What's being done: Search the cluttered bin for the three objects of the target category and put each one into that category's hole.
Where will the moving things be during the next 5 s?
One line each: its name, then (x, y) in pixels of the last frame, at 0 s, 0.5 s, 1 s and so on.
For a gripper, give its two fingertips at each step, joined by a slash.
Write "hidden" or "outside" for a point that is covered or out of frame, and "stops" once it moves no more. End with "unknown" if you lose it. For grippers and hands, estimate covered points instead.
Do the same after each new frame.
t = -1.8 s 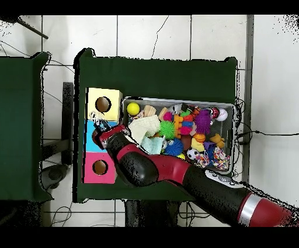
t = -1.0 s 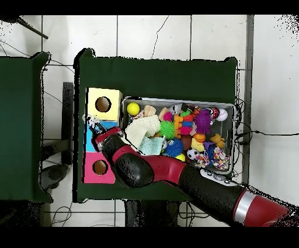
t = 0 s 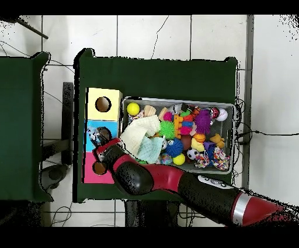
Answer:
clear plastic toy: (93, 133) (91, 137) (92, 138) (93, 139) (95, 138) (100, 137) stops
gripper: (95, 137)/(96, 136) (92, 141)/(95, 139) (88, 145)/(97, 139) (88, 145)/(97, 140) (89, 147)/(98, 141) (90, 145)/(100, 139) (92, 143)/(101, 138) (103, 145)/(112, 139) (125, 149)/(134, 144) (143, 154)/(152, 150) (159, 167)/(167, 164)

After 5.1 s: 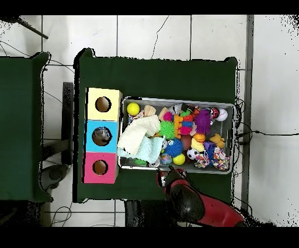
gripper: (163, 169)/(172, 167) (179, 166)/(188, 165) (199, 164)/(209, 163) (214, 160)/(223, 159) (215, 158)/(224, 156) (212, 164)/(220, 162) (220, 168)/(228, 166) (221, 168)/(229, 166) stops

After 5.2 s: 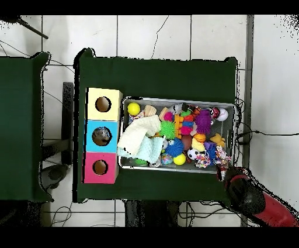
multicoloured rope toy: (223, 156) (222, 155) (222, 154) (222, 155) (221, 157) (222, 155) (224, 153) (223, 149) (221, 144) (219, 140) (210, 136)
multicoloured rope ball: (202, 161) (202, 161) (202, 161) (202, 161) (202, 161) (202, 161) (203, 159) (204, 157) (204, 153) (202, 148) (192, 140)
pale yellow plush toy: (198, 145) (198, 145) (198, 145) (198, 145) (199, 146) (200, 148) (200, 146) (201, 145) (201, 143) (198, 138) (188, 131)
blue spiky ball: (212, 153) (212, 153) (212, 153) (211, 152) (211, 152) (212, 152) (213, 150) (213, 146) (212, 141) (209, 137) (199, 133)
purple building block: (209, 146) (209, 146) (209, 146) (209, 146) (209, 146) (210, 146) (211, 143) (211, 140) (212, 136) (212, 134) (214, 138)
tan toy bear: (218, 140) (218, 140) (218, 140) (218, 140) (218, 140) (218, 139) (219, 137) (219, 134) (219, 130) stops
gripper: (221, 165)/(229, 165) (220, 160)/(229, 159) (220, 156)/(229, 155) (212, 158)/(221, 157) (207, 160)/(215, 159) (210, 158)/(218, 156) (210, 155)/(219, 153) (209, 151)/(218, 150) (212, 145)/(212, 145) (211, 142)/(211, 142) (202, 135)/(202, 135)

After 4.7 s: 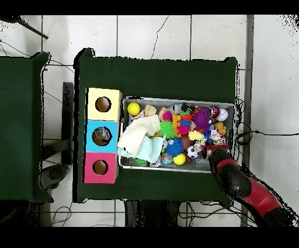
multicoloured rope toy: (217, 138) (206, 135) (195, 131) (189, 130) (189, 132) (187, 136) (188, 139) (188, 141) stops
multicoloured rope ball: (200, 144) (187, 138) (176, 134) (169, 133) (168, 134) (155, 127) (148, 118) stops
pale yellow plush toy: (196, 136) (183, 128) (174, 121) (173, 118) (174, 119) (156, 113) (149, 109) stops
blue spiky ball: (207, 135) (194, 131) (184, 128) (179, 127) (179, 128) (165, 127) (158, 123) stops
purple building block: (212, 133) (216, 142) (219, 148) (219, 149) (219, 149) (219, 149) (219, 149) (219, 149) (219, 149) (219, 149) hidden
cream cloth: (139, 133) (139, 133) (139, 133) (139, 133) (139, 133) (133, 134) stops
gripper: (208, 139)/(208, 139) (197, 134)/(197, 134) (183, 132)/(183, 132) (177, 132)/(177, 132) (178, 133)/(178, 133) (175, 133)/(183, 137) (167, 133)/(175, 137) (164, 139)/(174, 141) (176, 144)/(186, 144) (202, 143)/(212, 143) (214, 134)/(224, 134)

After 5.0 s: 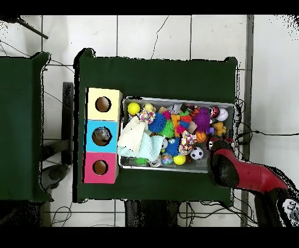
multicoloured rope toy: (187, 143) (187, 143) (187, 143) (189, 143) (189, 142) (184, 143) (175, 148) (170, 151) stops
small orange basketball: (200, 137) (200, 137) (200, 137) (199, 137) (197, 137) (195, 136) hidden (196, 150) stops
small soccer ball: (197, 153) (197, 153) (197, 153) (197, 153) (197, 153) (197, 153) hidden hidden hidden hidden (214, 160)
purple spiky toy: (202, 119) (202, 119) (202, 119) (202, 119) (202, 119) (201, 119) (205, 125) (210, 136) stops
yellow ball: (179, 159) (179, 159) (179, 159) (179, 159) (179, 159) (179, 159) (182, 159) (185, 158) (186, 158) (186, 159) hidden
gripper: (214, 135)/(223, 135) (211, 129)/(220, 129) (208, 132)/(217, 133) (207, 132)/(214, 134) (208, 132)/(213, 134) (195, 126)/(200, 127) (183, 141)/(183, 141) (178, 172)/(178, 172) (183, 175)/(183, 175) (188, 153)/(188, 154) (178, 146)/(184, 150)

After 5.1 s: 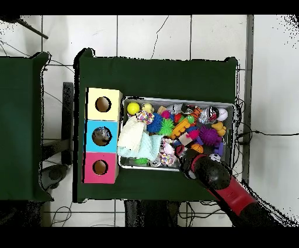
multicoloured rope toy: (167, 152) (159, 151) (155, 150) (151, 148) (145, 142) (142, 138) (140, 137) (141, 137) hidden hidden hidden
multicoloured rope ball: (145, 117) (145, 117) (145, 117) (145, 117) (145, 117) (146, 116) (147, 116) (147, 115) (146, 117) (148, 112) (152, 109)
pale yellow plush toy: (148, 109) (148, 109) (148, 109) (148, 109) (148, 109) (148, 108) (149, 108) (149, 108) (149, 108) (147, 113) (145, 114)
cream cloth: (131, 134) (131, 134) (131, 134) (131, 133) (130, 132) (129, 130) (128, 129) (129, 128) (132, 129) (161, 130) (200, 127)
light blue cloth: (141, 146) (137, 146) (135, 146) (133, 146) (131, 145) (130, 143) (129, 143) (128, 143) (130, 144) (159, 144) (200, 141)
gripper: (172, 146)/(179, 150) (155, 148)/(160, 152) (151, 145)/(156, 148) (147, 141)/(151, 145) (138, 133)/(143, 136) (134, 128)/(139, 131) (135, 129)/(136, 130) (140, 129)/(141, 130) (152, 140)/(153, 140) (188, 137)/(189, 137) (236, 141)/(237, 141)

